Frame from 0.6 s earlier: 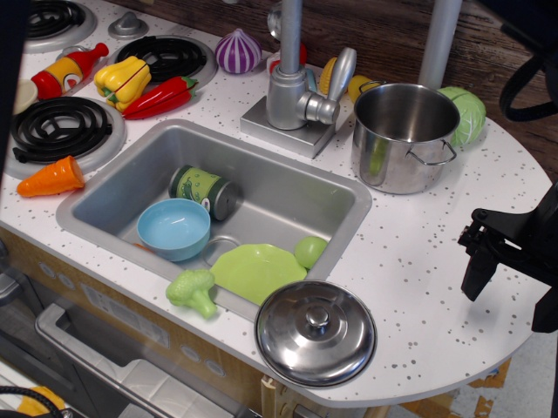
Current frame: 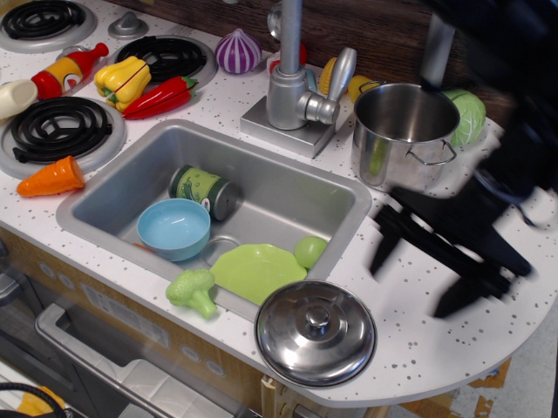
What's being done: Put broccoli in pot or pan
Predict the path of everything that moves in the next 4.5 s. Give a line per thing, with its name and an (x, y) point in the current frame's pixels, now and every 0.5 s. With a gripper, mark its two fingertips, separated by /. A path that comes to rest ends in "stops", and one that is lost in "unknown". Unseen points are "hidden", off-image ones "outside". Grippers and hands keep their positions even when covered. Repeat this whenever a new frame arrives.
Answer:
green toy broccoli: (193, 292) (193, 292) (193, 292) (193, 291) (194, 289) (195, 287) (233, 246) (333, 132) (389, 87) (404, 105)
black robot gripper: (372, 274)/(439, 316) (288, 274)/(348, 315) (204, 273)/(256, 314) (170, 277)/(217, 314) (170, 283)/(212, 315) (171, 290)/(207, 316) (205, 253)/(240, 277) (301, 138)/(339, 167) (357, 92)/(392, 122) (380, 82)/(414, 115)

